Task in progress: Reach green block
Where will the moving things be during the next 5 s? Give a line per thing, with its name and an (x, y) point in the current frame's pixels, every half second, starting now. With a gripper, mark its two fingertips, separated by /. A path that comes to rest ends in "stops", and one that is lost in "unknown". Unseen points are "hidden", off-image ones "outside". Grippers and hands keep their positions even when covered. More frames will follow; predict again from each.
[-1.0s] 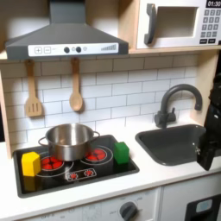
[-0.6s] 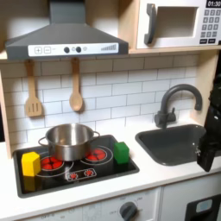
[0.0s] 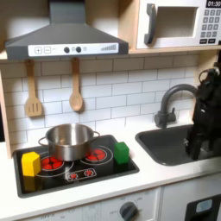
gripper: (193, 157)/(211, 151) (171, 151)/(188, 145) (153, 146)/(170, 141) (136, 140)/(152, 135) (122, 139)/(138, 135) (117, 140)/(133, 136) (116, 143)/(132, 139) (118, 144)/(134, 141) (117, 149)/(132, 145) (115, 153)/(131, 150) (114, 156)/(130, 152)

